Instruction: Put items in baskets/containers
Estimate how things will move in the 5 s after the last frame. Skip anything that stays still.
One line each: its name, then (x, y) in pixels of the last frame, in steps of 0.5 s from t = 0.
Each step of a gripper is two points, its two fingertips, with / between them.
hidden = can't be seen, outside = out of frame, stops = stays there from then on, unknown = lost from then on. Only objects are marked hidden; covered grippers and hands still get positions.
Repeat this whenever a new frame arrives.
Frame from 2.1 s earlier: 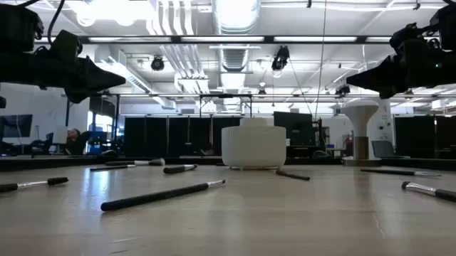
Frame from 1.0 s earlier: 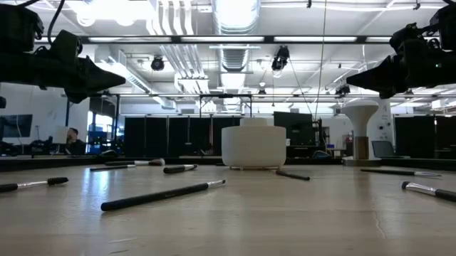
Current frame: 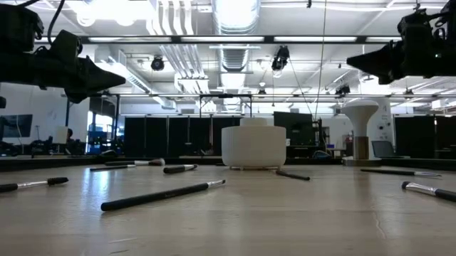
thin black makeup brush: (400, 173) (400, 173) (400, 173) (400, 173) (401, 173) (405, 172) (386, 158) (352, 134) (281, 98) (232, 70) (214, 55)
robot's left gripper: (124, 85)/(124, 85) (124, 84)/(124, 84) (124, 85)/(124, 85) (125, 89)/(125, 89) (126, 96)/(126, 96) (126, 96)/(126, 96) (126, 97)/(126, 97) (127, 95)/(127, 95) (136, 84)/(133, 77) (152, 76)/(151, 65) (182, 69)/(183, 57)
robot's right gripper: (347, 60)/(347, 60) (341, 60)/(341, 60) (350, 122)/(350, 122) (365, 152)/(370, 153) (360, 165)/(365, 166) (364, 174)/(367, 174) (361, 168)/(362, 168) (312, 122)/(312, 122) (258, 71)/(258, 71) (233, 48)/(233, 48) (217, 30)/(217, 30)

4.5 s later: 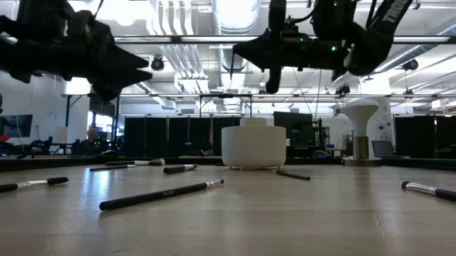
thin black makeup brush: (232, 70) (214, 55) (199, 44) (196, 48) (192, 53) (194, 69) (195, 82) (196, 79) (209, 74) (254, 65) (271, 75)
robot's left gripper: (152, 76)/(151, 65) (182, 69)/(183, 57) (201, 66)/(201, 54) (201, 55)/(201, 54) (185, 72)/(185, 71) (177, 82)/(177, 82) (182, 85)/(182, 85) (181, 84)/(181, 83) (180, 79)/(180, 70) (183, 63)/(182, 60) (180, 72)/(180, 72)
robot's right gripper: (233, 48)/(233, 48) (217, 30)/(217, 30) (214, 16)/(214, 16) (214, 15)/(214, 15) (206, 45)/(208, 51) (222, 54)/(224, 53) (206, 81)/(201, 72) (196, 92)/(193, 88) (209, 78)/(209, 78) (250, 62)/(250, 62) (271, 75)/(271, 75)

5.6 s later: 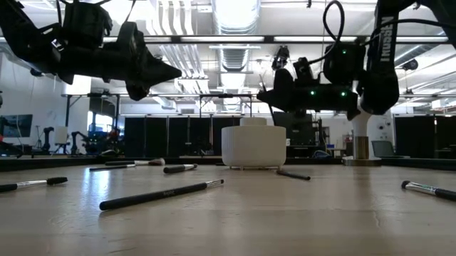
thin black makeup brush: (268, 102) (268, 114) (267, 117) (273, 112) (278, 108) hidden hidden hidden hidden hidden hidden
robot's left gripper: (180, 73)/(180, 73) (180, 75)/(180, 75) (180, 85)/(180, 85) (200, 108)/(200, 108) (207, 119)/(207, 119) (203, 122)/(203, 122) (206, 127)/(207, 125) (214, 150)/(216, 149) (217, 157)/(219, 156) (215, 165)/(216, 165) (208, 164)/(208, 164)
robot's right gripper: (257, 97)/(257, 97) (257, 103)/(258, 104) (258, 107)/(259, 107) (269, 92)/(269, 92) (268, 99)/(268, 99) (268, 111)/(269, 112) (274, 92)/(280, 98) (280, 82)/(286, 88) stops

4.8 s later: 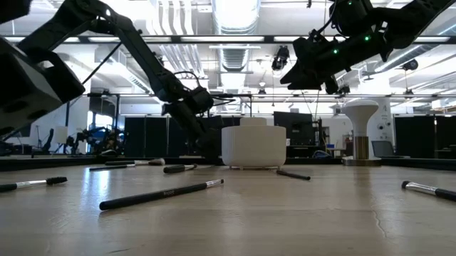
thick black makeup brush with silver ferrule: (235, 164) (223, 152) (209, 139) (189, 95) (210, 98) (239, 167) (232, 171) (233, 171) (235, 171) (229, 172) (221, 173)
robot's left gripper: (211, 167)/(211, 168) (204, 151)/(204, 151) (180, 140)/(180, 140) (179, 89)/(179, 89) (199, 59)/(199, 59) (193, 86)/(193, 86) (189, 114)/(188, 113) (208, 157)/(210, 155) (208, 172)/(212, 172) (185, 189)/(185, 189) (184, 168)/(184, 168)
robot's right gripper: (281, 83)/(287, 88) (281, 83)/(287, 88) (281, 84)/(286, 88) (268, 61)/(274, 71) (231, 34)/(235, 48) (240, 65)/(244, 74) (264, 93)/(268, 101) (271, 101)/(275, 106) (276, 104)/(278, 107) (283, 114)/(285, 116) (271, 114)/(276, 121)

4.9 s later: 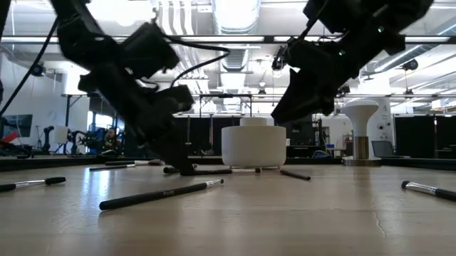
thick black makeup brush with silver ferrule: (220, 172) (225, 176) (228, 180) (229, 180) (229, 179) (229, 178) (223, 177) (211, 175) (202, 175) (210, 175) (216, 176)
robot's left gripper: (186, 172)/(186, 172) (196, 144)/(196, 144) (193, 150)/(192, 147) (175, 166)/(172, 166) (171, 175)/(168, 174) (188, 169)/(189, 167) (189, 156)/(191, 155) (184, 169)/(184, 169) (178, 172)/(178, 173) (163, 188)/(163, 188) (178, 181)/(178, 181)
robot's right gripper: (274, 117)/(278, 122) (263, 105)/(271, 121) (263, 106)/(270, 120) (269, 110)/(274, 123) (269, 109)/(273, 122) (269, 109)/(273, 122) (271, 110)/(274, 122) (271, 109)/(274, 122) (272, 109)/(274, 121) (277, 117)/(278, 127) (273, 137)/(270, 146)

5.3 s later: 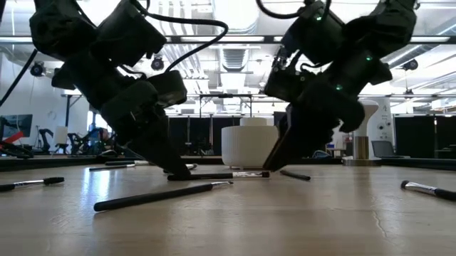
thick black makeup brush with silver ferrule: (218, 176) (219, 176) (207, 156) (199, 143) (208, 120) (223, 89) (235, 75) (237, 77) (248, 91) (259, 105) (265, 114)
robot's left gripper: (180, 180)/(180, 180) (181, 179)/(181, 179) (194, 145)/(194, 141) (183, 153)/(183, 152) (203, 145)/(204, 144) (224, 100)/(224, 99) (238, 84)/(238, 83) (237, 84)/(237, 82) (224, 95)/(225, 90) (220, 101)/(221, 96) (219, 102)/(220, 97)
robot's right gripper: (270, 169)/(266, 169) (269, 177)/(268, 177) (253, 150)/(253, 150) (244, 135)/(244, 135) (266, 105)/(266, 105) (265, 76)/(267, 86) (242, 58)/(243, 72) (237, 52)/(237, 53) (251, 68)/(252, 68) (257, 93)/(257, 94) (257, 99)/(258, 100)

